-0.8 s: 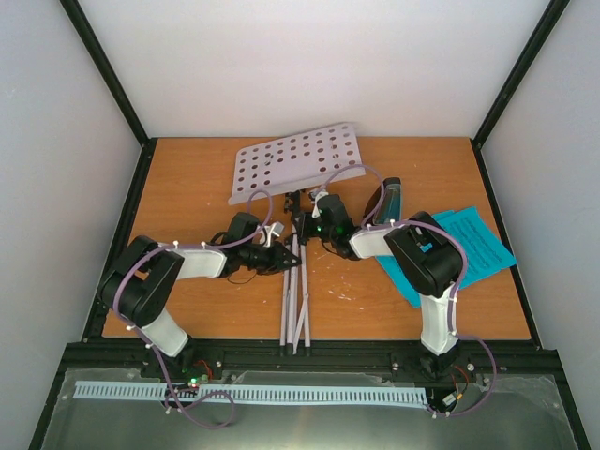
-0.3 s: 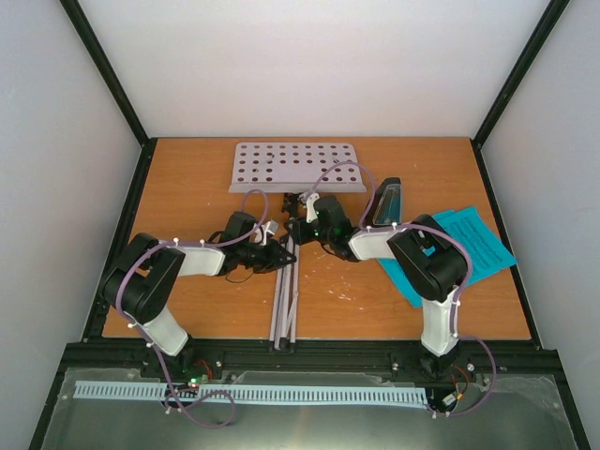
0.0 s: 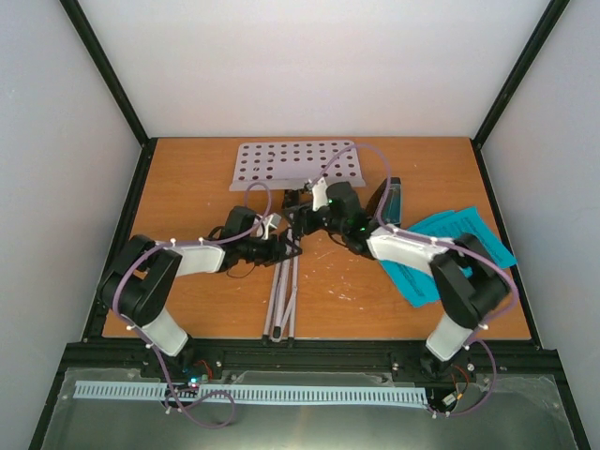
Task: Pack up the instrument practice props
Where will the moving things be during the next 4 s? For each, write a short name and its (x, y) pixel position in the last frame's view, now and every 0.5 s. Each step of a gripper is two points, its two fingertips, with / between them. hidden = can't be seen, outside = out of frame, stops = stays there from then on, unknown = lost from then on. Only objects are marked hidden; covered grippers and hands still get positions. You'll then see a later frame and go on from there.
robot's left gripper: (290, 255)/(300, 250) (279, 185)/(300, 189) (260, 236)/(281, 232) (257, 272)/(277, 263) (261, 278)/(279, 270) (271, 283)/(284, 277) (277, 285)/(285, 281) (269, 269)/(288, 266) (229, 182)/(253, 180)
robot's right gripper: (283, 212)/(300, 205) (353, 150)/(380, 145) (351, 189)/(378, 188) (298, 255)/(323, 258) (279, 253)/(303, 259) (276, 261)/(296, 267) (279, 263)/(292, 268) (280, 245)/(307, 248) (355, 166)/(388, 168)

